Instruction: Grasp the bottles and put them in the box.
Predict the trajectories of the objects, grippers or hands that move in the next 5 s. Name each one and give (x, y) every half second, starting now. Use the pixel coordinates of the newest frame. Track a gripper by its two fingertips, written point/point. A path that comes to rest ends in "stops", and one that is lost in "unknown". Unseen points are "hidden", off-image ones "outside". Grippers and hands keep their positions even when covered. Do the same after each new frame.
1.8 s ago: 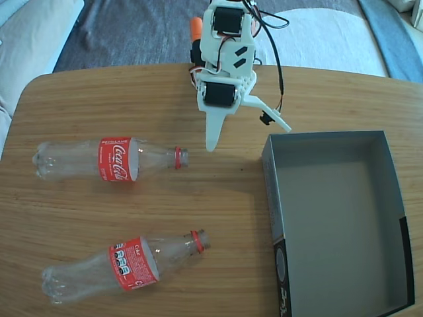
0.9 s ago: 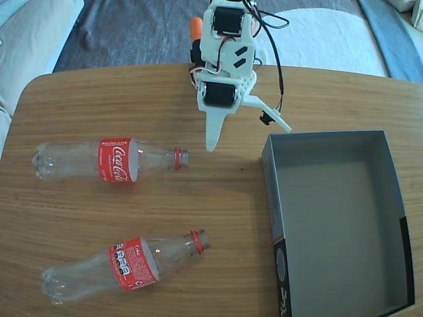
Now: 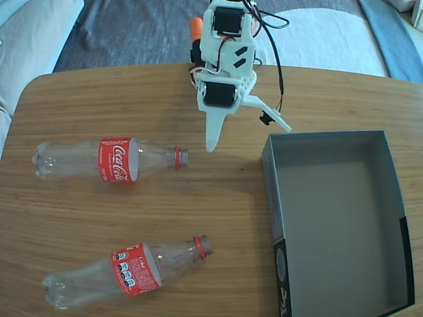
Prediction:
gripper: (211, 150)/(211, 150) (211, 150)/(211, 150) (211, 150)/(211, 150) (209, 145)/(209, 145) (204, 157)/(204, 157) (176, 177)/(178, 194) (176, 177)/(185, 208) (178, 179)/(189, 218) (179, 200)/(193, 244) (186, 225)/(196, 271) (187, 229)/(194, 273)

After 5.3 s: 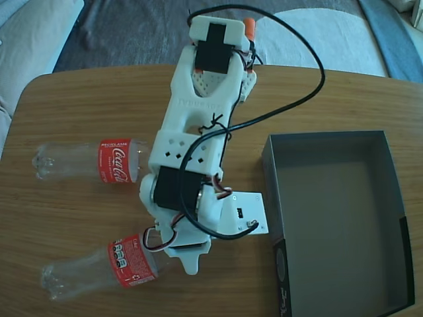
clear Coca-Cola bottle: (122, 264) (121, 264) (121, 264) (119, 262) (118, 261) (115, 261) (111, 265) (133, 271) (174, 277) (268, 271) (353, 244)
gripper: (188, 227)/(194, 271) (188, 227)/(197, 269) (186, 223)/(196, 264) (183, 222)/(189, 251) (183, 222)/(187, 239) (185, 222)/(188, 238) (182, 225)/(186, 242) (183, 215)/(187, 233) (227, 205)/(236, 222) (304, 188)/(322, 199) (347, 162)/(365, 167)

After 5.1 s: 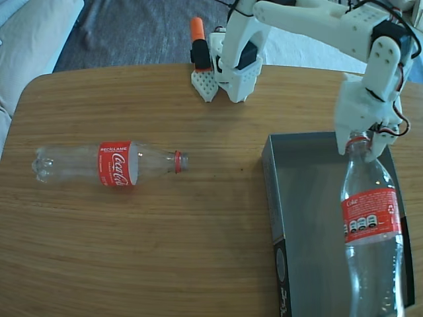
clear Coca-Cola bottle: (373, 238) (346, 245) (332, 225) (336, 226) (340, 228) (336, 231) (331, 234) (327, 236) (324, 238) (320, 242) (320, 244)
gripper: (346, 157)/(363, 161) (324, 162)/(341, 167) (308, 144)/(325, 148) (321, 143)/(338, 146) (315, 147)/(331, 151) (310, 152)/(326, 155) (304, 160)/(320, 164) (301, 165)/(316, 169) (300, 166)/(315, 169) (300, 167)/(316, 171) (303, 171)/(333, 179)

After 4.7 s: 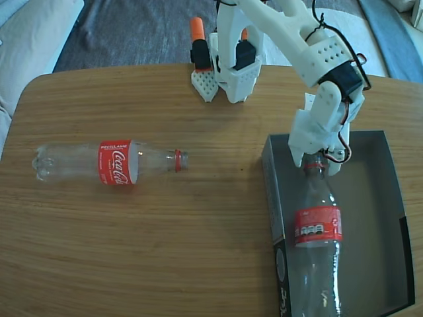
clear Coca-Cola bottle: (319, 244) (321, 244) (326, 244) (331, 244) (332, 244) (332, 244) (332, 244) (332, 244) (330, 244) stops
gripper: (300, 168)/(325, 174) (303, 172)/(334, 180) (310, 189)/(347, 203) (293, 190)/(331, 211) (262, 182)/(288, 217) (223, 168)/(232, 208) (209, 138)/(214, 174) (192, 134)/(190, 170) (177, 134)/(176, 168) (170, 136)/(173, 169) (169, 144)/(173, 177)

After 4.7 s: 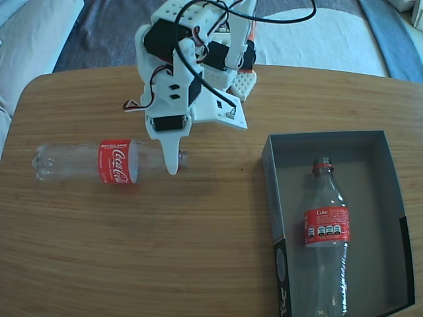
clear Coca-Cola bottle: (108, 161) (108, 162) (107, 163) (107, 164) (106, 165) (106, 159) (107, 159) (110, 162) (106, 168) (91, 191) (131, 241)
gripper: (170, 139)/(173, 172) (170, 145)/(175, 178) (165, 148)/(169, 181) (158, 150)/(160, 183) (160, 153)/(163, 185) (166, 151)/(169, 173) (173, 149)/(176, 165) (176, 149)/(179, 163) (174, 150)/(177, 162) (161, 175)/(165, 188) (210, 196)/(223, 208)

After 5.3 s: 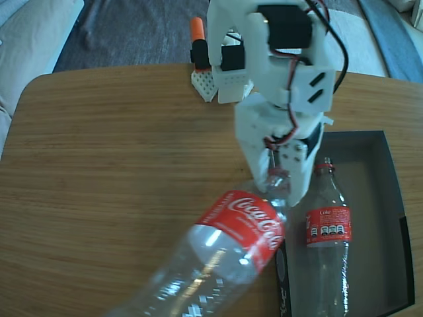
clear Coca-Cola bottle: (208, 267) (323, 253) (392, 238) (418, 227) (416, 224) (406, 223) (397, 223) (396, 226) (396, 230) (394, 232) (395, 225)
gripper: (269, 195)/(286, 203) (328, 177)/(345, 179) (367, 172)/(383, 171) (392, 168)/(405, 165) (386, 163)/(399, 160) (381, 162)/(393, 160) (365, 154)/(378, 153) (365, 157)/(377, 156) (369, 165)/(381, 163) (366, 164)/(378, 163) (366, 158)/(377, 157)

